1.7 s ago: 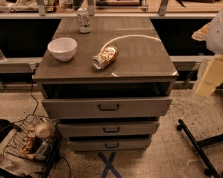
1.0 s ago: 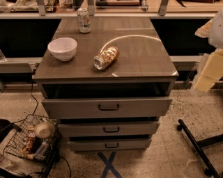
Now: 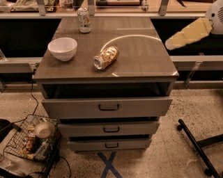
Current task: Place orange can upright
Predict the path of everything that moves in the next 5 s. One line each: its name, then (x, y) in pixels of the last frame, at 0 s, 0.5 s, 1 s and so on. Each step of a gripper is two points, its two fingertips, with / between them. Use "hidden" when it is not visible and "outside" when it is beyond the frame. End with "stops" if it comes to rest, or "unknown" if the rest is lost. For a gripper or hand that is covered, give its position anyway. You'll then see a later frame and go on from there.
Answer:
robot gripper: (167, 45)/(201, 29) (161, 41)/(202, 30) (156, 37)/(202, 31) (147, 33)/(199, 32) (132, 28)/(186, 33) (123, 25)/(179, 35) (121, 25)/(175, 38) (115, 23)/(166, 40) (108, 21)/(156, 41) (101, 25)/(147, 46) (99, 37)/(141, 56)

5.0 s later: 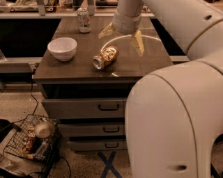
orange can: (106, 57) (106, 57) (106, 57) (106, 57) (109, 58) (111, 58) (109, 57) (107, 56) (111, 47) (120, 35) (127, 21)
robot gripper: (99, 37)/(141, 56) (97, 43)/(136, 61) (94, 47)/(133, 66) (92, 51)/(128, 69) (96, 56)/(121, 69) (99, 59)/(117, 67) (98, 58)/(115, 67) (96, 57)/(112, 66) (99, 46)/(115, 58) (107, 34)/(124, 48) (114, 19)/(130, 36)

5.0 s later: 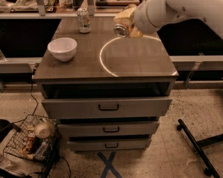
orange can: (127, 21) (131, 14) (135, 11) (139, 11) (137, 11) (133, 12) (130, 21) (126, 29) (121, 33) (116, 38) (113, 44)
robot gripper: (114, 19)/(130, 36) (120, 10)/(134, 27) (124, 9)/(137, 22) (126, 13)/(139, 19) (125, 16)/(138, 18) (121, 18)/(134, 17) (118, 28)/(132, 26) (115, 37)/(130, 34) (111, 42)/(125, 37) (107, 48)/(121, 42) (104, 54)/(119, 47)

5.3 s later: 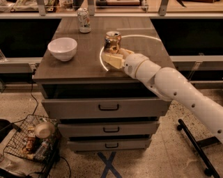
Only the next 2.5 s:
orange can: (112, 48) (112, 51) (111, 54) (111, 55) (110, 55) (113, 54)
robot gripper: (103, 57)/(118, 50) (103, 60)/(118, 53) (103, 63)/(118, 55) (102, 64)/(117, 56) (102, 64)/(117, 56) (104, 62)/(120, 54)

